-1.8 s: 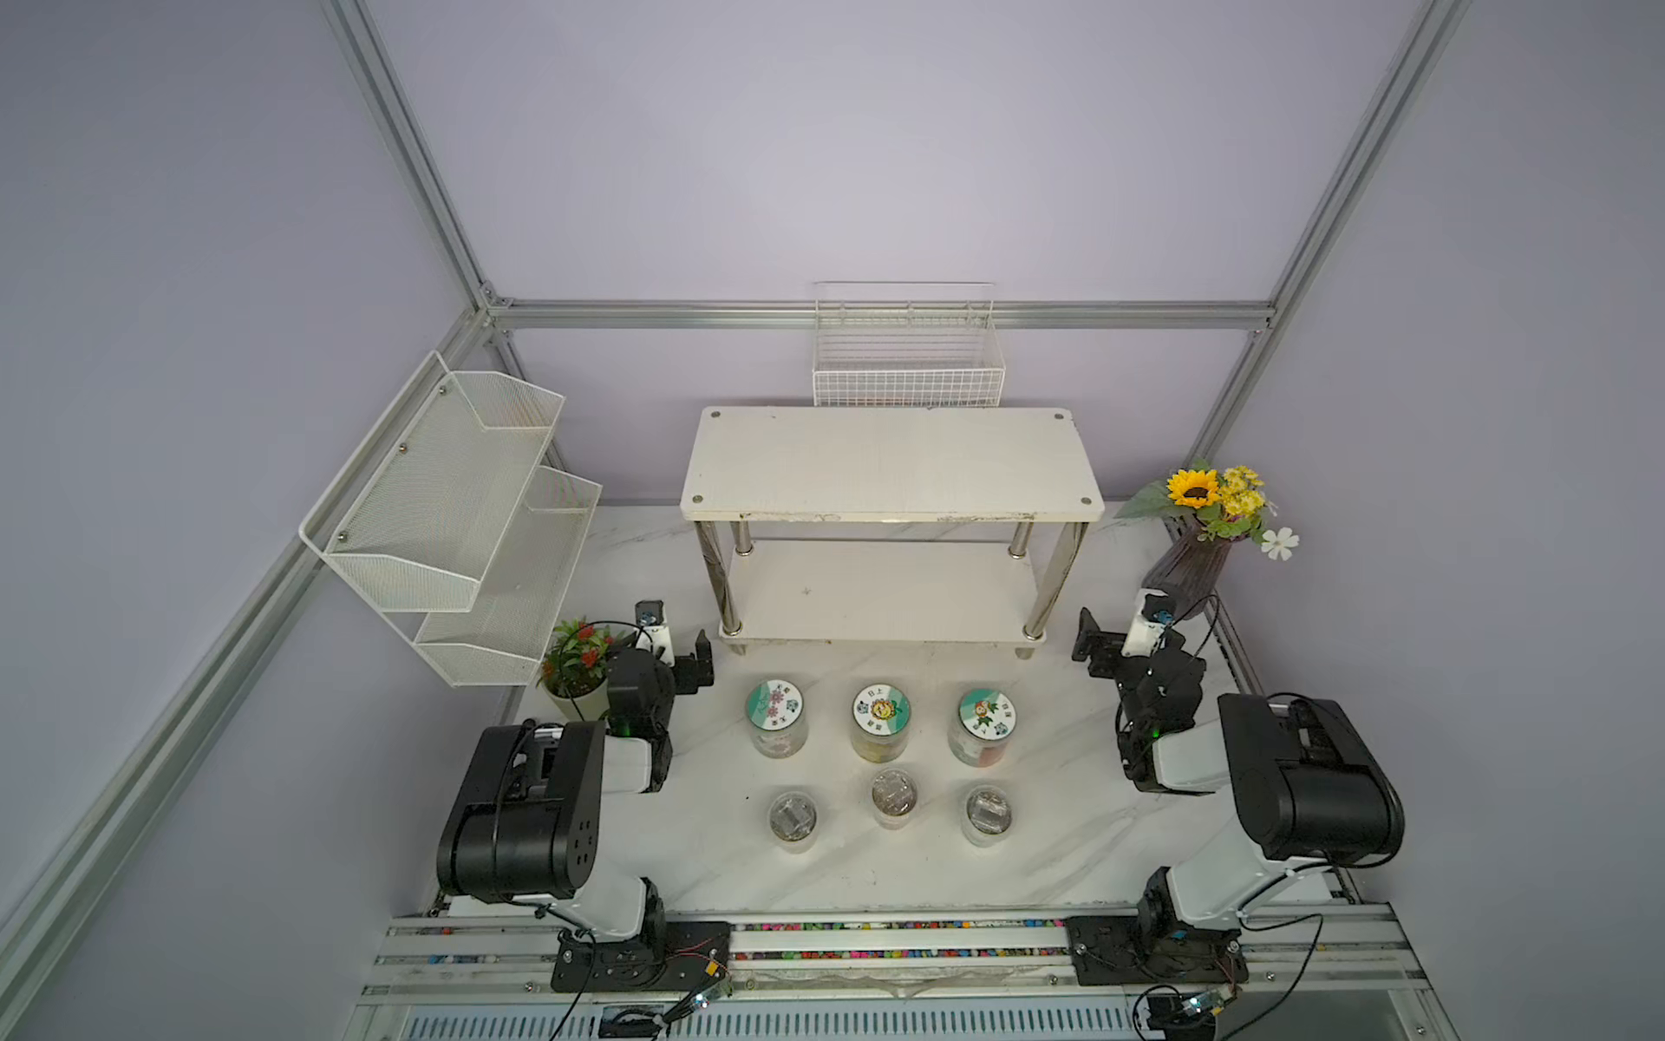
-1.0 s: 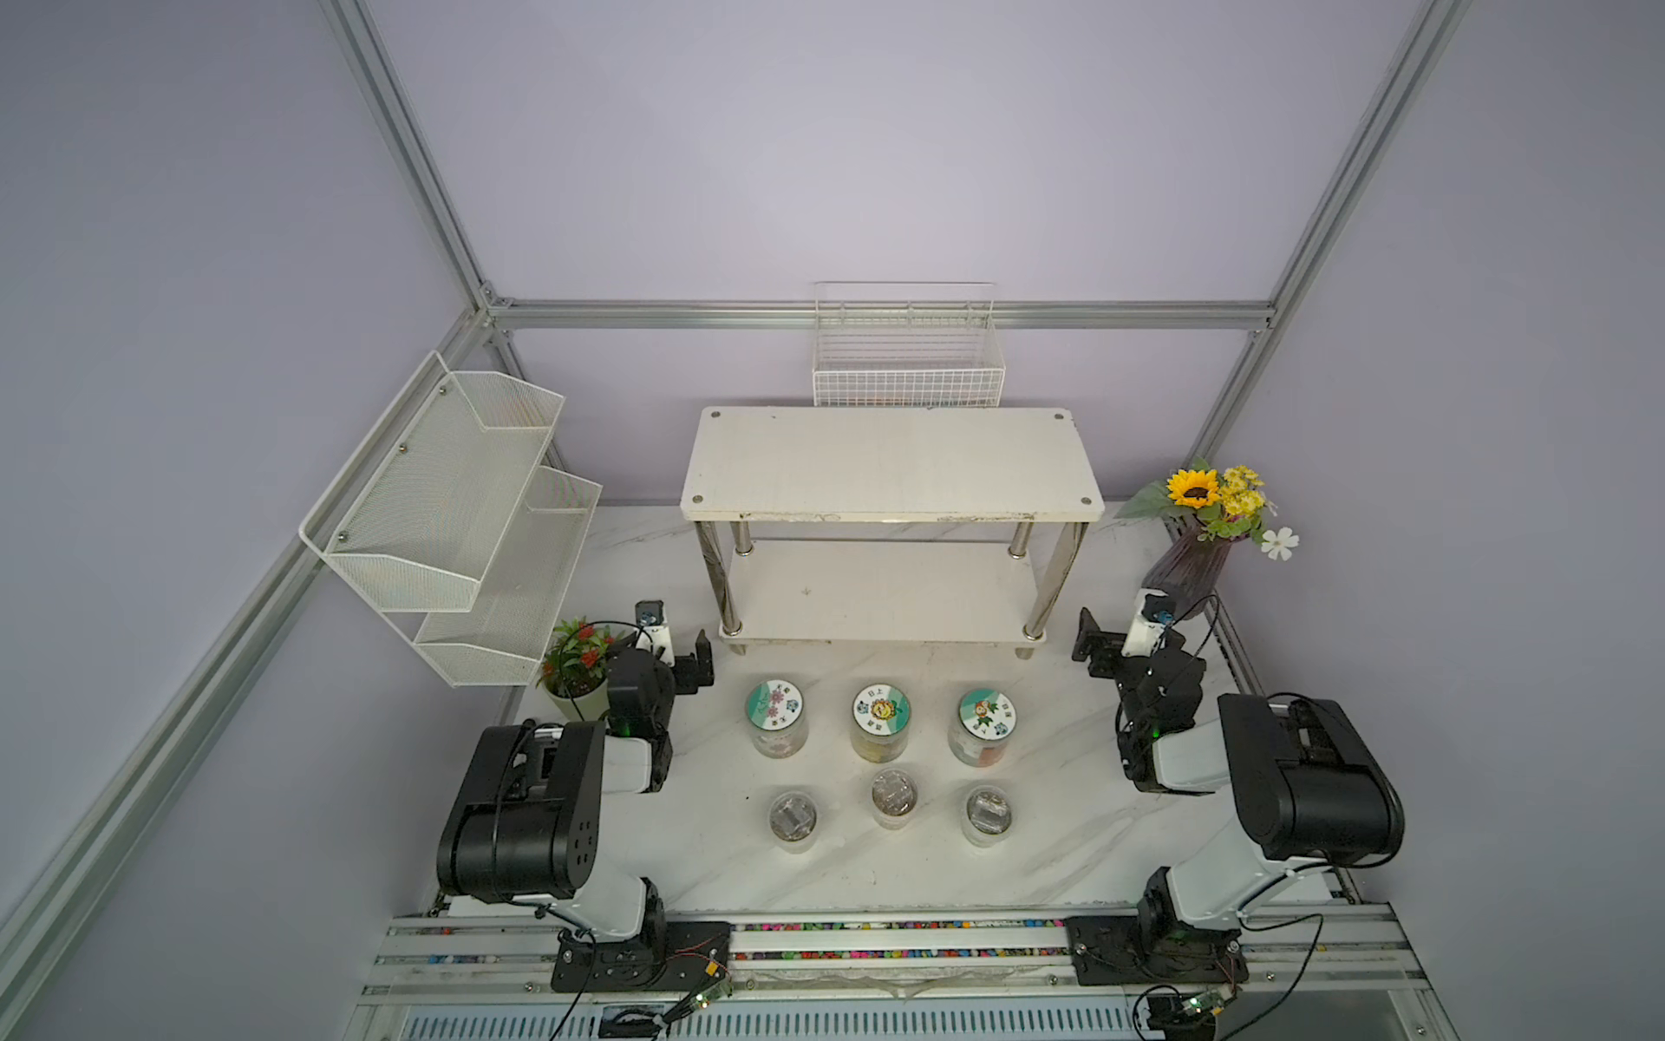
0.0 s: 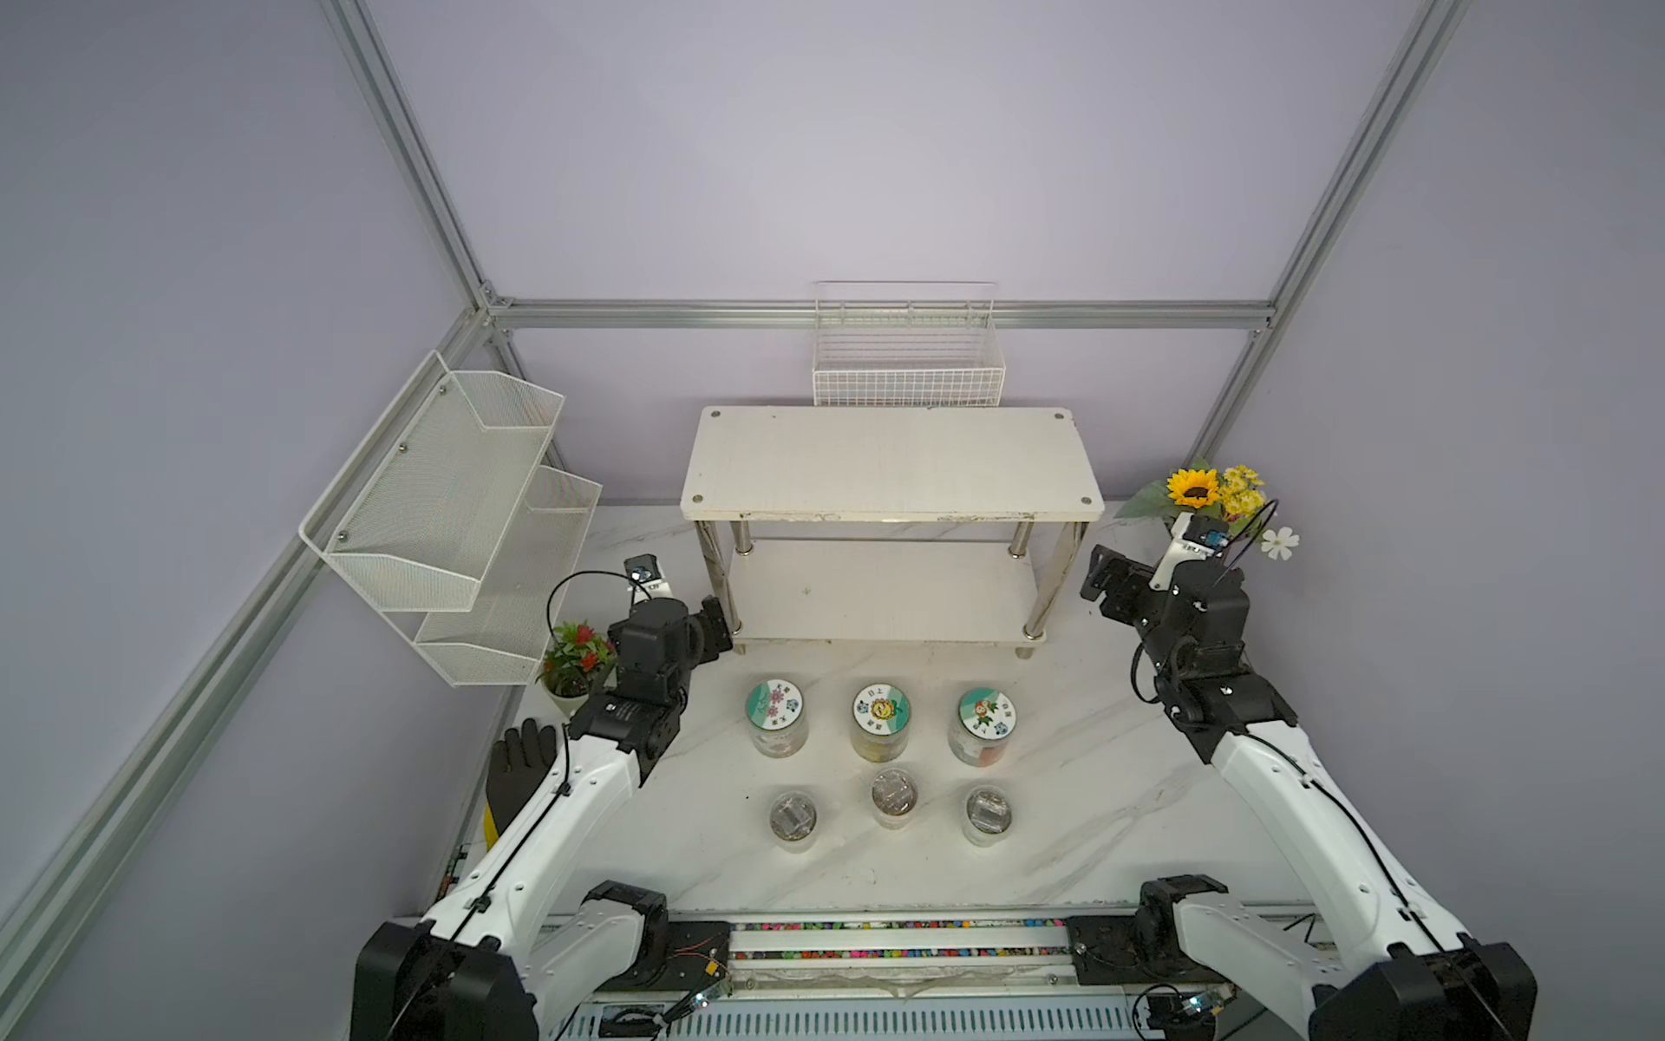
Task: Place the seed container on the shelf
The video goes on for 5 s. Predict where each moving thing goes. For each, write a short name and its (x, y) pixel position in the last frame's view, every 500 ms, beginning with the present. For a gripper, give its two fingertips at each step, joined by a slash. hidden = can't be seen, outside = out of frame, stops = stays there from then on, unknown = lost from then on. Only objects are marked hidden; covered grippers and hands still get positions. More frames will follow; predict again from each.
robot's left gripper: (646, 618)/(710, 601) (662, 699)/(726, 683) (672, 738)/(738, 725) (675, 743)/(742, 731) (675, 745)/(744, 733) (674, 746)/(745, 734) (674, 746)/(746, 734) (675, 747)/(746, 735) (677, 747)/(746, 736) (683, 732)/(751, 727) (786, 700)/(847, 733)
robot's right gripper: (1095, 549)/(1160, 573) (1037, 631)/(1092, 662) (943, 734)/(1010, 757) (952, 710)/(1022, 736) (958, 703)/(1028, 718) (953, 707)/(1021, 716) (951, 714)/(1018, 720) (954, 714)/(1015, 719) (958, 713)/(1018, 716) (964, 695)/(1027, 698) (930, 705)/(990, 703)

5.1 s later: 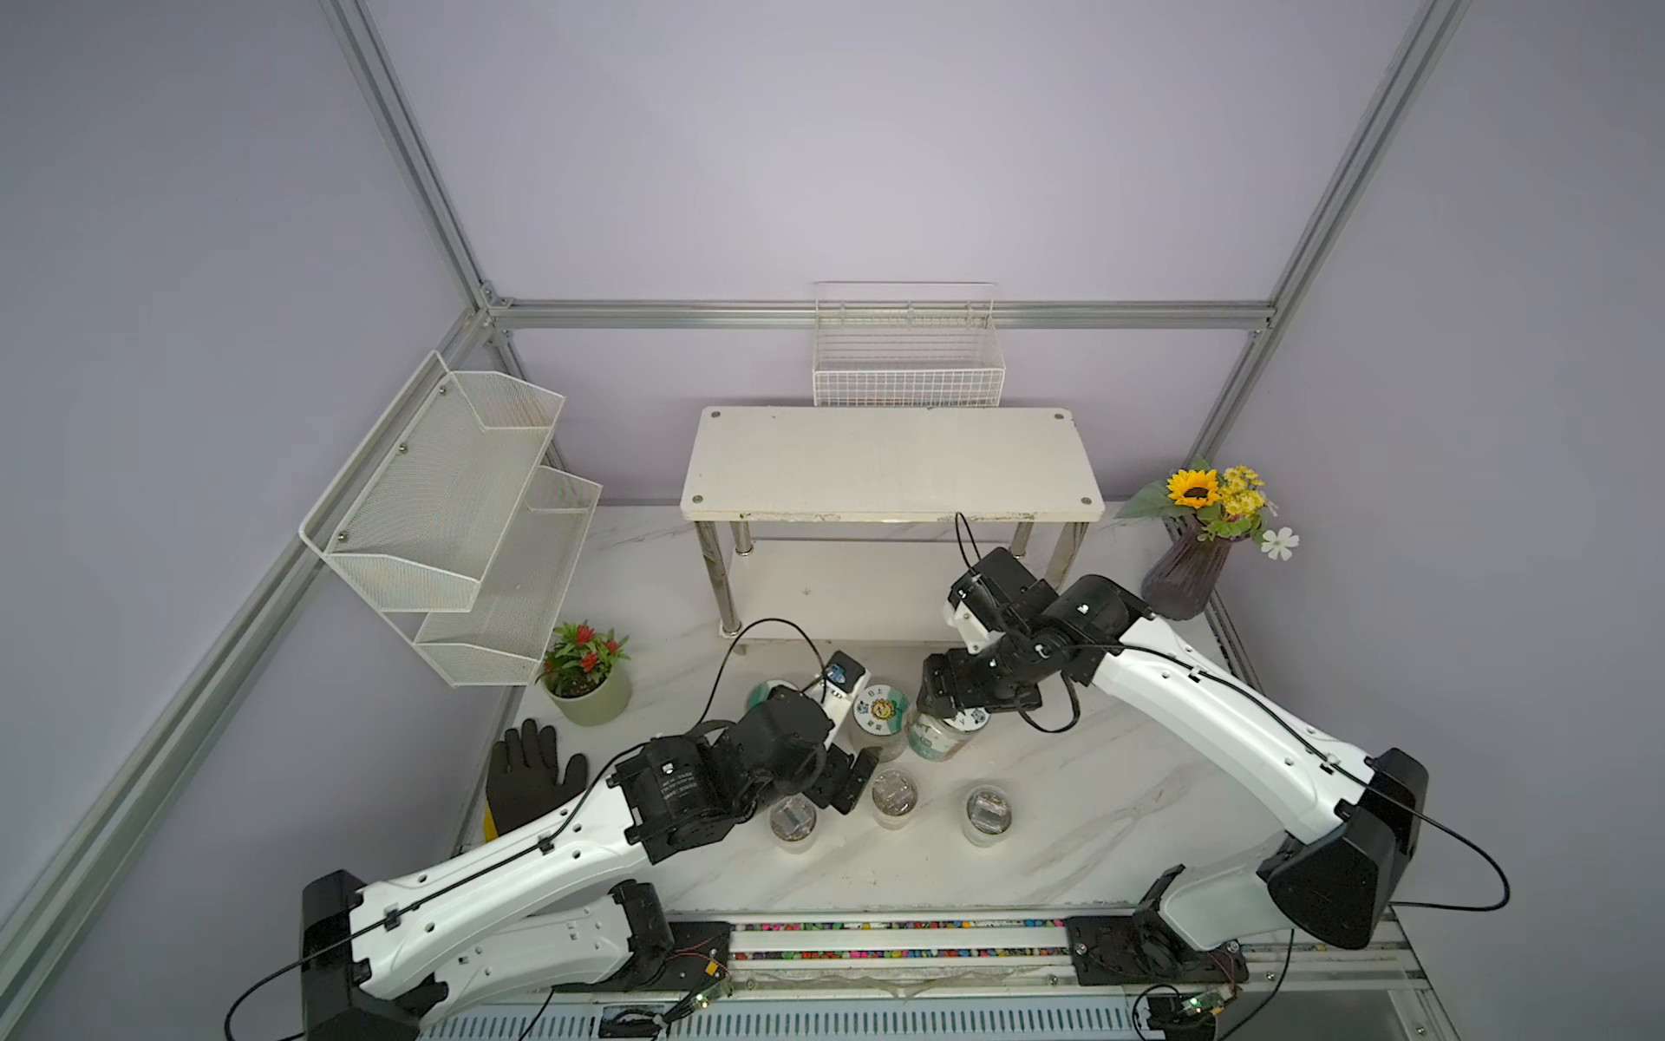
seed jar with green leafy label: (947, 723) (933, 735) (922, 748) (912, 760) (905, 768) stops
robot's left gripper: (819, 706)/(878, 752) (851, 699)/(908, 758) (851, 714)/(901, 782) (865, 724)/(908, 799) (873, 725)/(914, 803) (882, 720)/(923, 798) (894, 718)/(935, 796) (899, 718)/(940, 797) stops
robot's right gripper: (919, 708)/(979, 703) (901, 724)/(959, 715) (893, 736)/(949, 726) (883, 753)/(934, 740) (879, 762)/(928, 748) stops

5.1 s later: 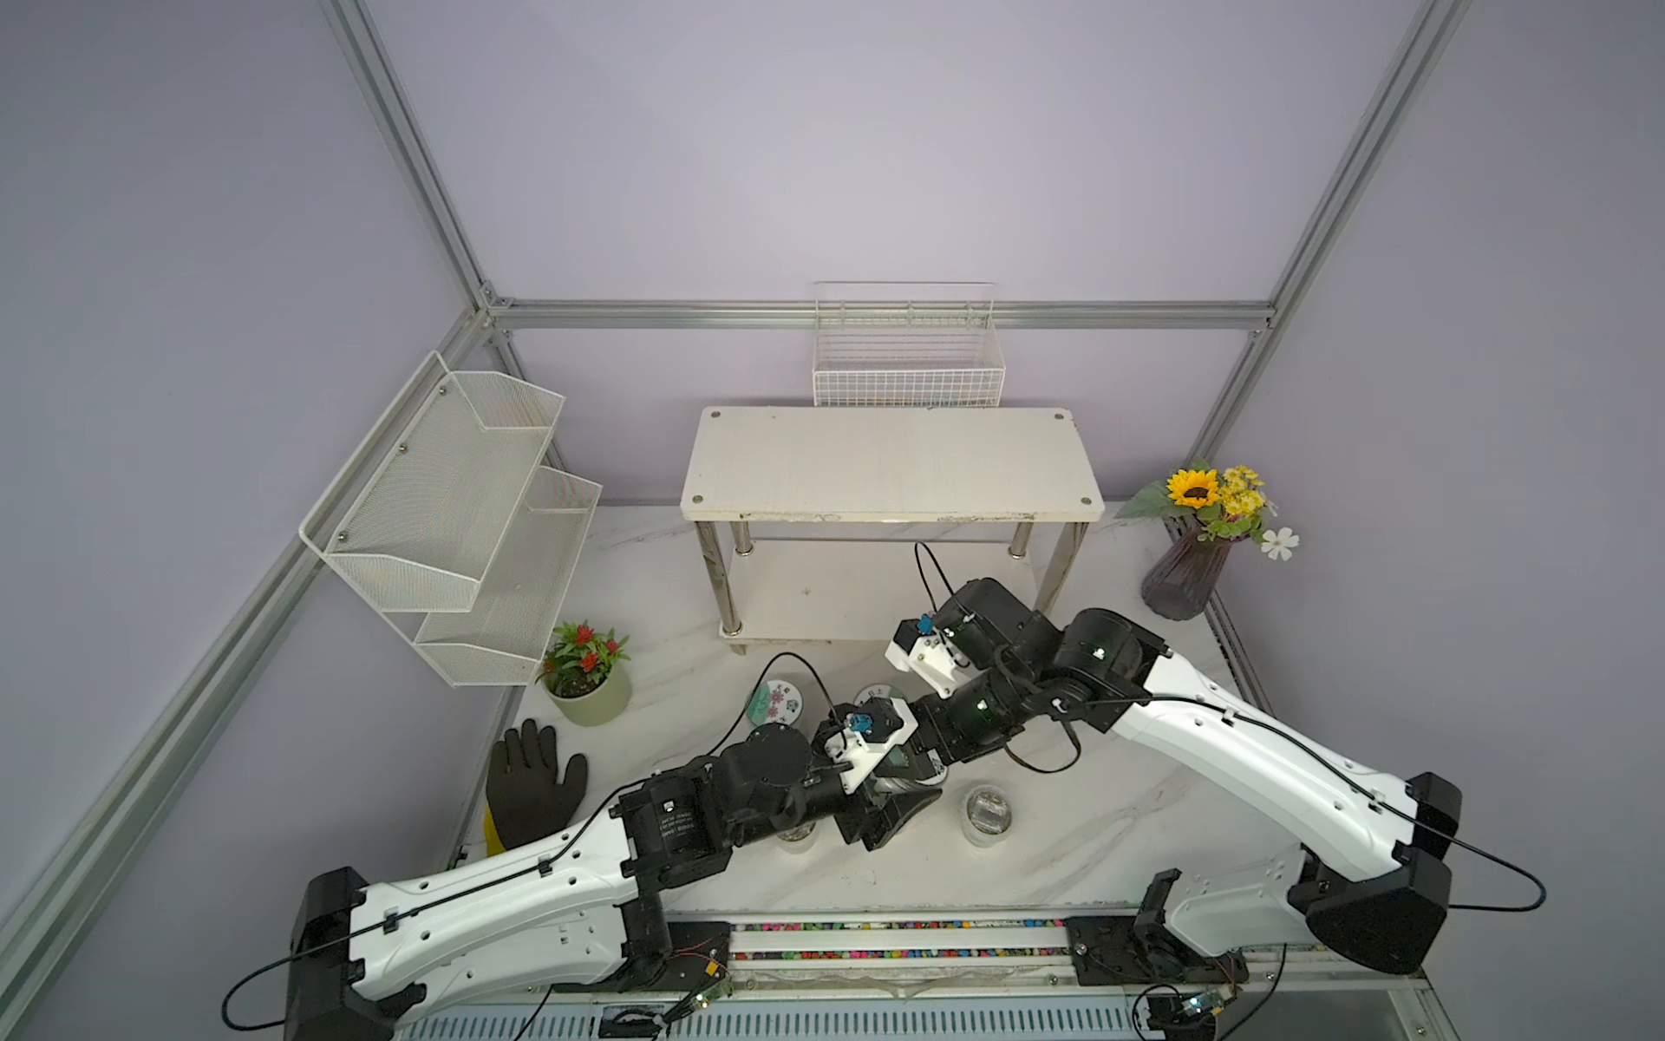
seed jar with green leafy label: (903, 776) (905, 776) (900, 791) (877, 802) (864, 750) (848, 619) (773, 468) (776, 451) (779, 433) (788, 428) (799, 431)
robot's left gripper: (901, 730)/(937, 795) (906, 727)/(942, 792) (896, 751)/(928, 815) (865, 758)/(898, 822) (850, 698)/(892, 764) (823, 570)/(890, 629) (725, 434)/(808, 459) (698, 402)/(770, 408) (737, 397)/(800, 403) (750, 395)/(814, 405) (764, 400)/(827, 415)
robot's right gripper: (875, 767)/(926, 752) (879, 759)/(930, 747) (885, 732)/(941, 725) (919, 676)/(974, 679) (945, 670)/(1004, 679) (959, 694)/(1019, 702) stops

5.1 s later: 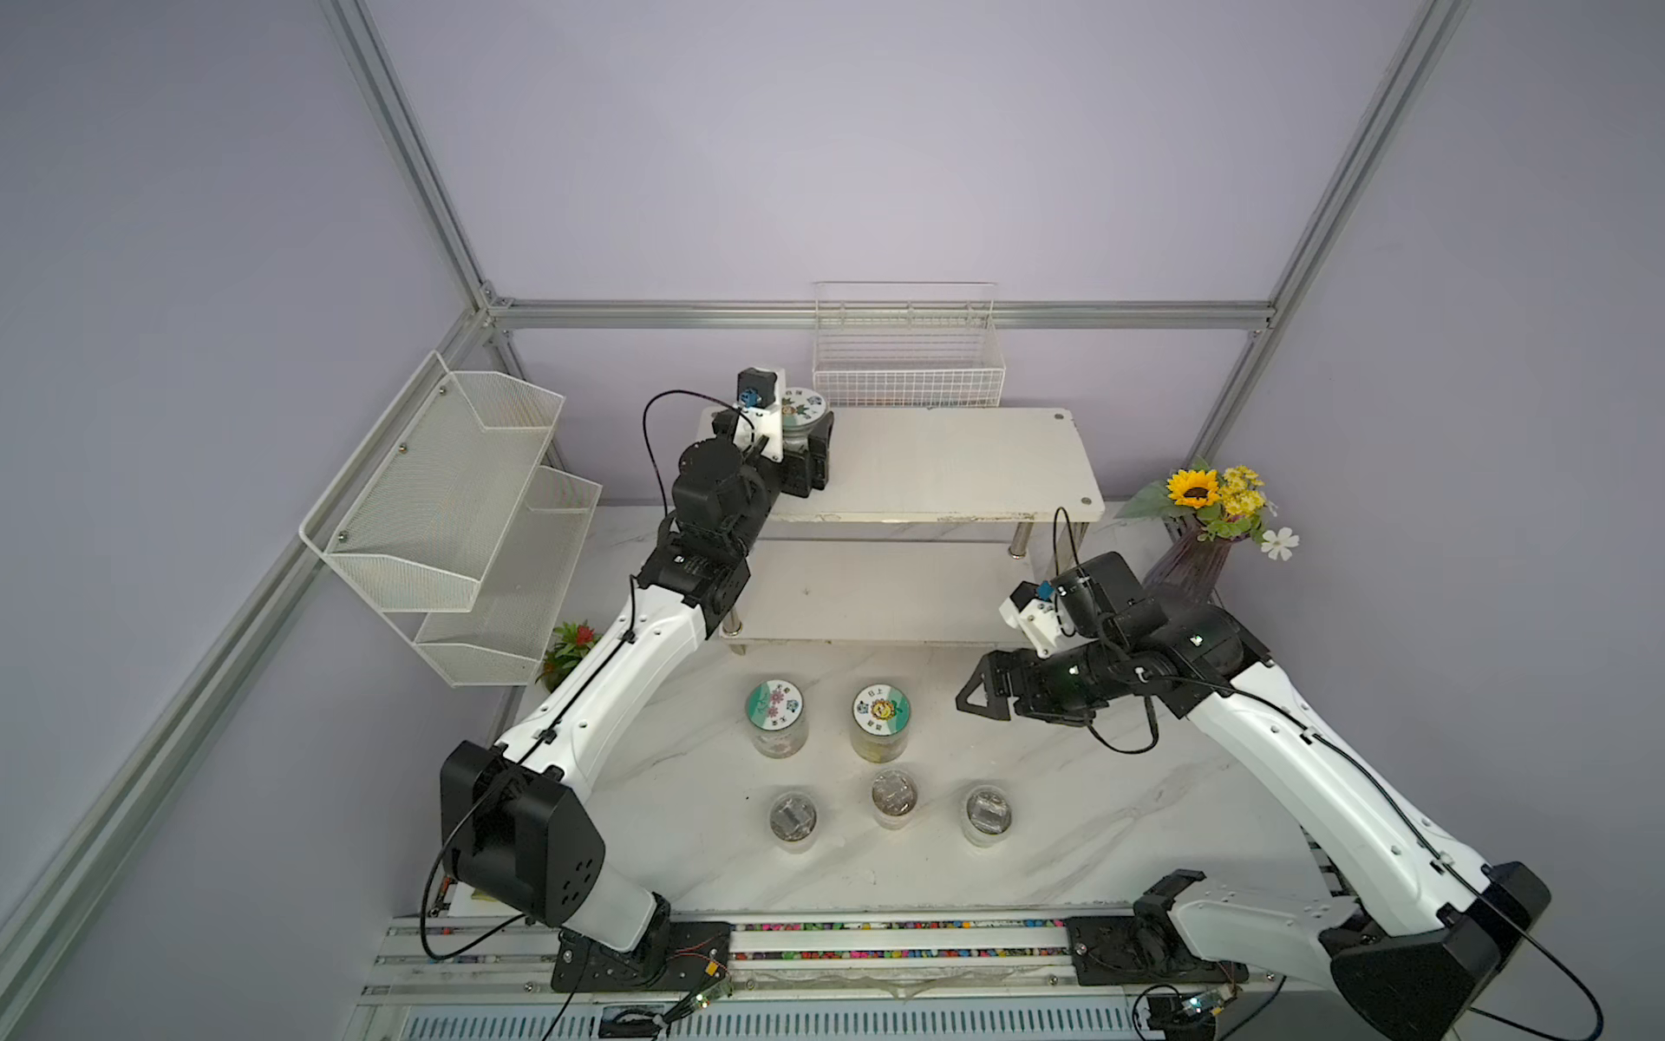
robot's left gripper: (767, 401)/(830, 416) (771, 402)/(838, 420) (777, 396)/(845, 417) (778, 406)/(851, 429) (754, 397)/(834, 420) (690, 450)/(775, 473) (654, 576)/(733, 590) (685, 658)/(757, 667) (721, 676)/(792, 689) (733, 700)/(800, 714) (745, 704)/(811, 716)
robot's right gripper: (958, 703)/(1015, 710) (959, 701)/(1016, 709) (962, 699)/(1018, 706) (961, 698)/(1018, 706) (961, 692)/(1017, 701) (967, 688)/(1023, 699) (977, 700)/(1036, 711) (987, 708)/(1044, 719) stops

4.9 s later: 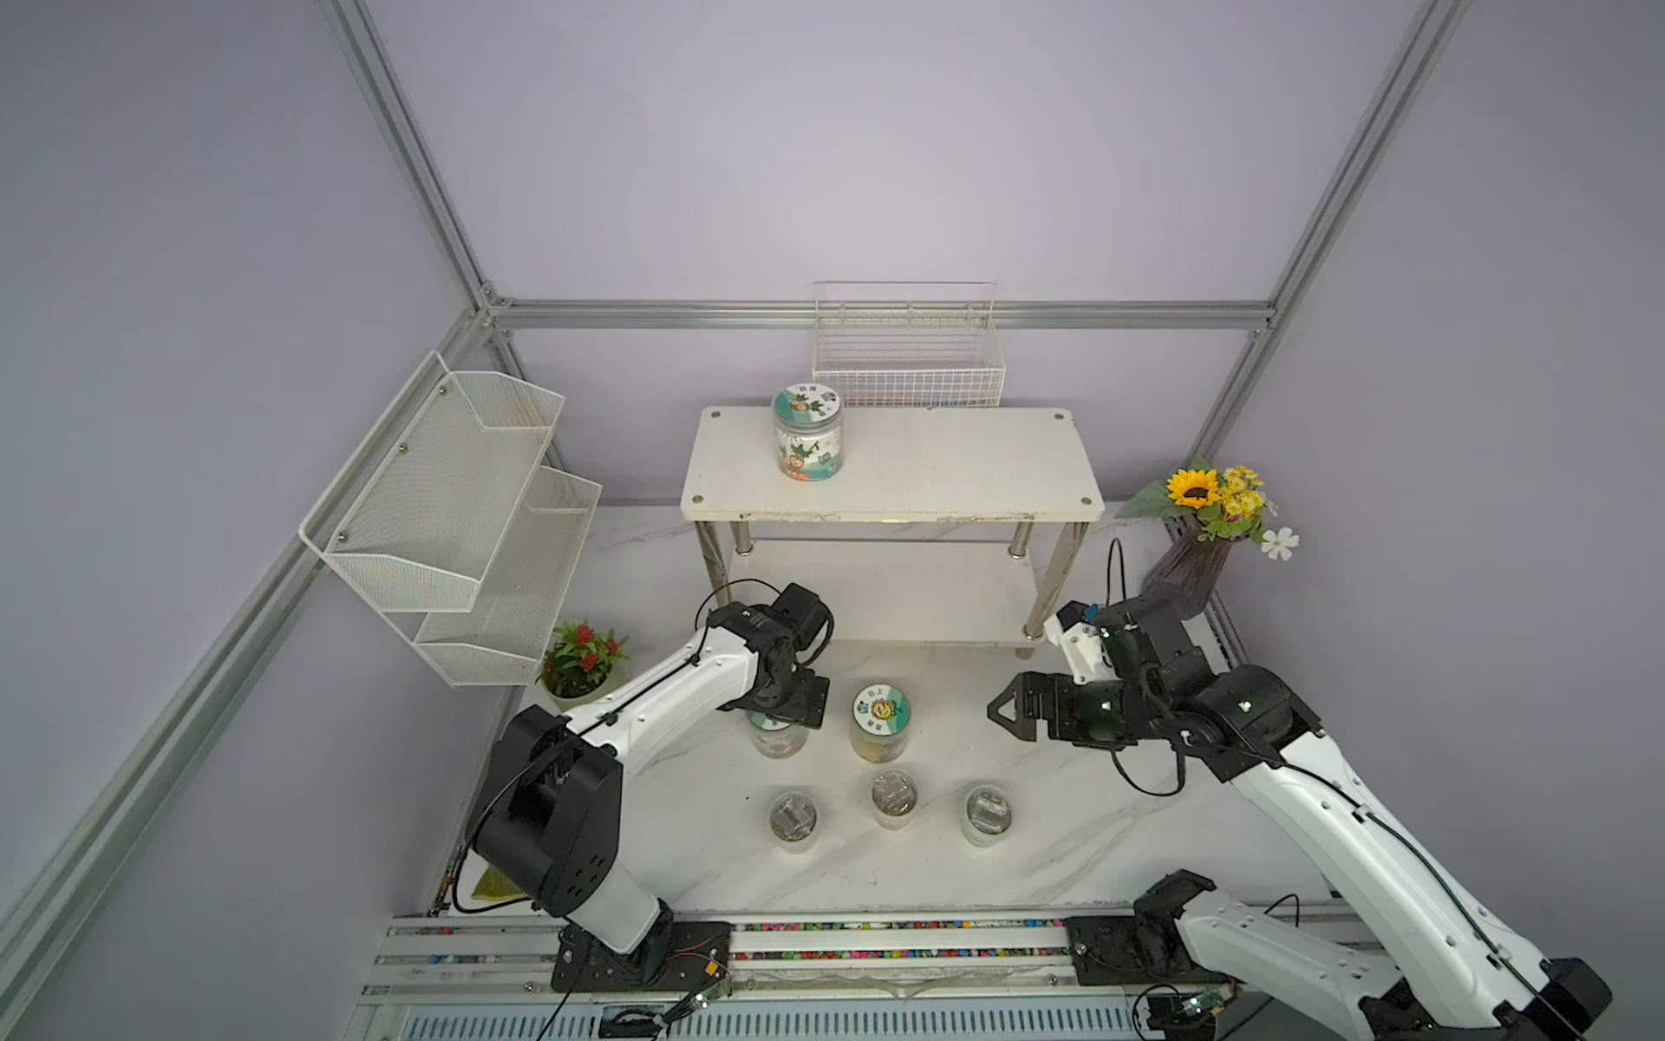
seed jar with pink flower lid: (775, 718) (775, 718) (777, 714) (781, 705) (785, 695) (793, 699) (798, 705) stops
robot's left gripper: (743, 702)/(809, 714) (751, 706)/(808, 716) (751, 707)/(806, 715) (746, 676)/(804, 689) (742, 658)/(801, 681) (752, 670)/(809, 694) (757, 675)/(813, 700) stops
robot's right gripper: (989, 711)/(1048, 721) (988, 711)/(1047, 721) (988, 711)/(1047, 721) (1002, 701)/(1055, 697) (911, 761)/(954, 697) (832, 763)/(868, 682) (803, 758)/(837, 675) (793, 747)/(830, 670) (780, 737)/(817, 662) (770, 730)/(806, 655) (773, 722)/(804, 657)

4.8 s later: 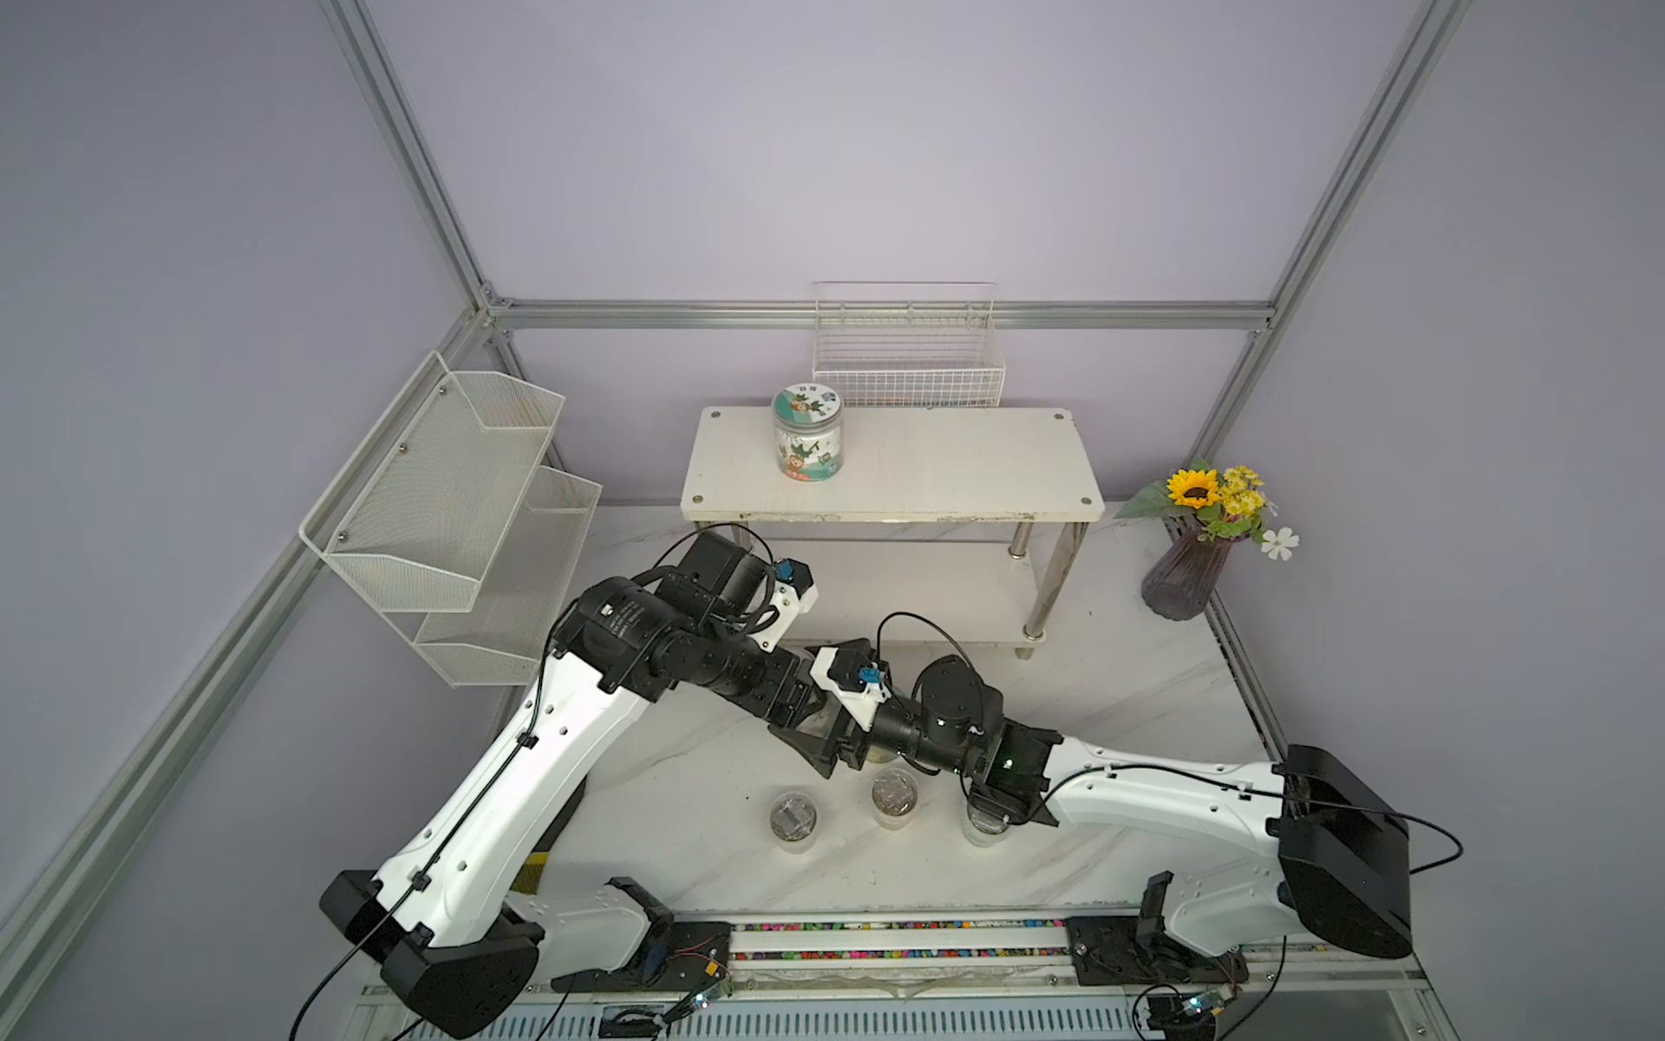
seed jar with pink flower lid: (807, 705) (807, 700) (807, 700) (806, 700) (805, 697) (804, 695) (804, 695) (805, 696) (816, 689) (832, 674) (874, 625)
robot's left gripper: (768, 676)/(823, 704) (768, 673)/(823, 701) (766, 672)/(825, 702) (760, 670)/(826, 704) (763, 667)/(828, 701) (760, 669)/(824, 704) (759, 668)/(824, 702) (749, 658)/(815, 691) (703, 632)/(779, 658) (651, 603)/(738, 624) (645, 601)/(733, 618)
robot's right gripper: (771, 726)/(806, 652) (773, 721)/(803, 655) (773, 722)/(802, 656) (772, 725)/(798, 657) (771, 726)/(797, 656) (773, 723)/(799, 654) (773, 723)/(800, 655) (775, 727)/(802, 659) (778, 726)/(805, 658) (808, 702)/(841, 633) (843, 652)/(886, 585)

